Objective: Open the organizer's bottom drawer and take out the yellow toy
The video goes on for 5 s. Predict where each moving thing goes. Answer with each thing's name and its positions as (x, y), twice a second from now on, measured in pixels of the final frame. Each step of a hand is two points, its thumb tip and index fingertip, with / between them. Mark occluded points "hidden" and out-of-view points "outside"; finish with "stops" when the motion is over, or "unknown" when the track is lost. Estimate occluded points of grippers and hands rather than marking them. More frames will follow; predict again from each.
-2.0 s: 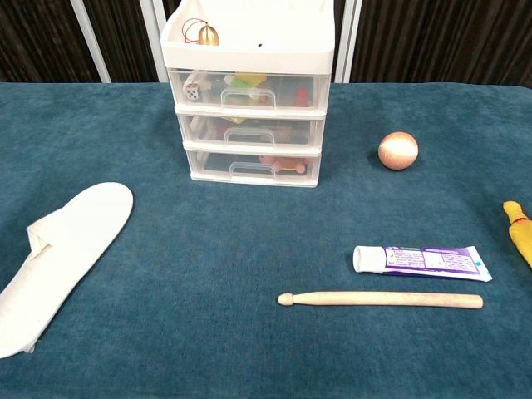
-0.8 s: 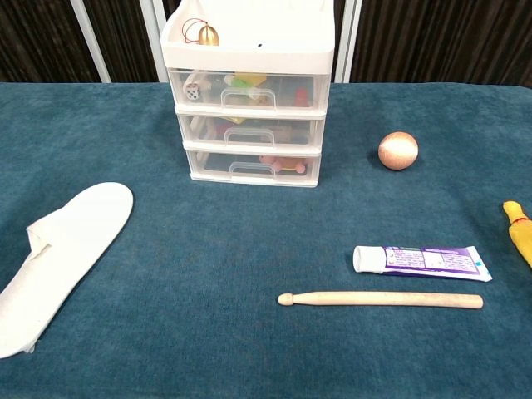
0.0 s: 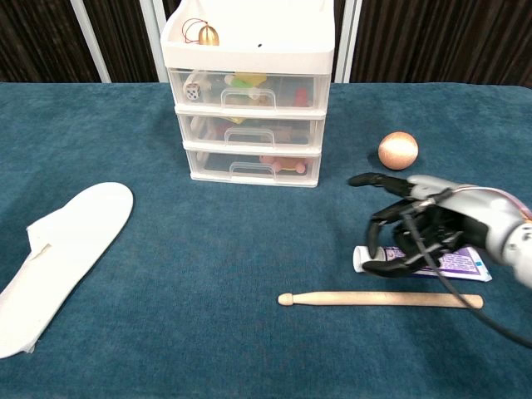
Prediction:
clear plastic drawer: (251, 130) (251, 130) (251, 130) (251, 130) (251, 130) (251, 130) (250, 130) (245, 130) (245, 130) (243, 132) (240, 135)
five-fingered robot hand: (364, 266)/(350, 182) (269, 235)/(266, 165) (237, 209)/(242, 147) (227, 201)/(235, 145) (227, 190)/(235, 141) (226, 187)/(233, 141) (217, 185)/(229, 140) (207, 186)/(222, 141) (207, 189)/(222, 145) (206, 193)/(218, 149) (204, 198)/(214, 154)

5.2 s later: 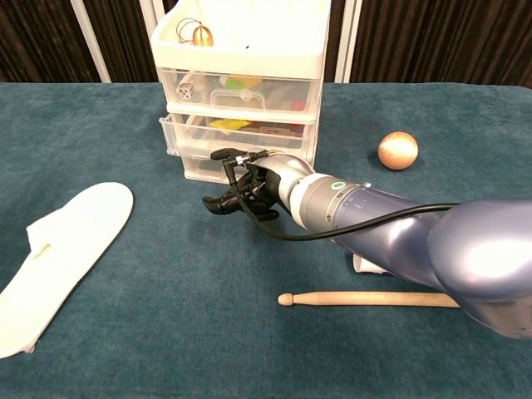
clear plastic drawer: (239, 136) (239, 138) (239, 138) (239, 138) (239, 138) (239, 138) (239, 138) (237, 142) (236, 145) (233, 150) (233, 153)
small yellow packet: (229, 124) (229, 126) (229, 126) (229, 126) (229, 126) (229, 126) (229, 126) (225, 129) (223, 133) (221, 138) (219, 143)
five-fingered robot hand: (204, 199)/(212, 156) (211, 205)/(217, 163) (219, 210)/(222, 163) (226, 193)/(225, 140) (229, 171)/(229, 117) (237, 180)/(234, 126) (238, 180)/(231, 131) (234, 182)/(226, 140) (233, 187)/(223, 147) (232, 193)/(221, 154) (234, 198)/(222, 160)

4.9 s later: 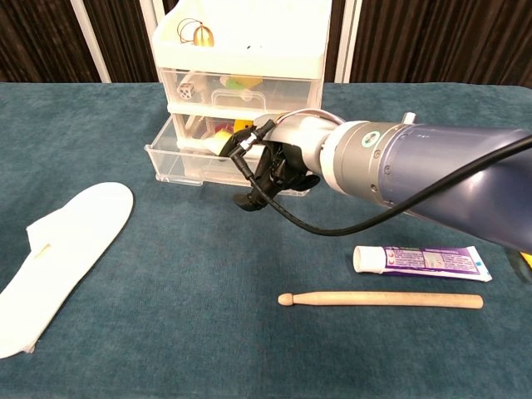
clear plastic drawer: (233, 153) (232, 156) (232, 159) (233, 161) stops
small yellow packet: (219, 142) (218, 147) (216, 151) (216, 153) stops
five-fingered robot hand: (234, 198)/(222, 159) (235, 203)/(221, 164) (236, 208)/(221, 168) (240, 210)/(223, 170) (242, 212)/(223, 172) (234, 180)/(214, 130) (224, 139)/(200, 78) (232, 135)/(187, 79) (224, 152)/(171, 102) (222, 165)/(166, 122) (225, 169)/(168, 132)

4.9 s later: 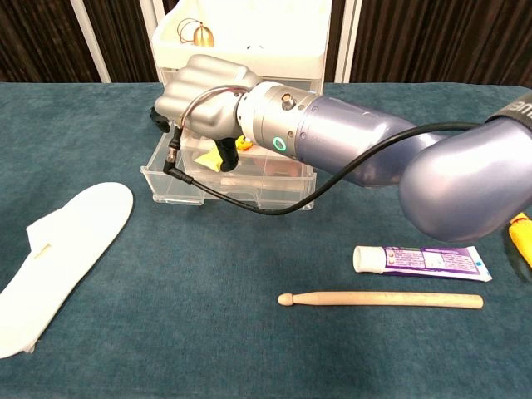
five-fingered robot hand: (224, 169)/(166, 131) (227, 170)/(176, 138) (234, 173)/(192, 147) (234, 173)/(195, 150) (234, 172)/(198, 150) (235, 171)/(199, 151) (236, 169)/(200, 152) (227, 167)/(201, 156) (224, 167)/(200, 156) (221, 168)/(199, 158) (216, 163)/(196, 154)

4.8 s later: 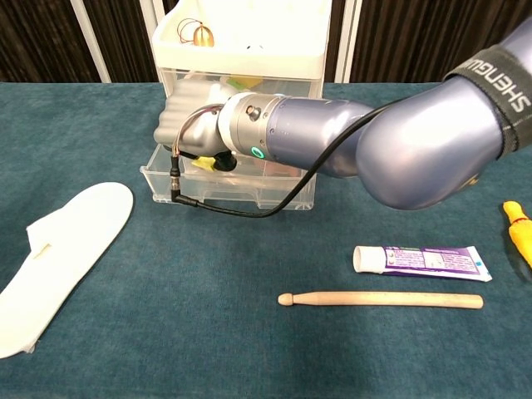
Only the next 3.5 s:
small yellow packet: (209, 160) (207, 151) (215, 128) (303, 93) (382, 106) (391, 156) (386, 188) (382, 213)
five-fingered robot hand: (217, 166)/(197, 157) (215, 159)/(195, 149) (224, 136)/(203, 126) (313, 94)/(288, 83) (396, 111)/(373, 100) (405, 160)/(383, 149) (423, 173)/(375, 145) (437, 184)/(369, 142)

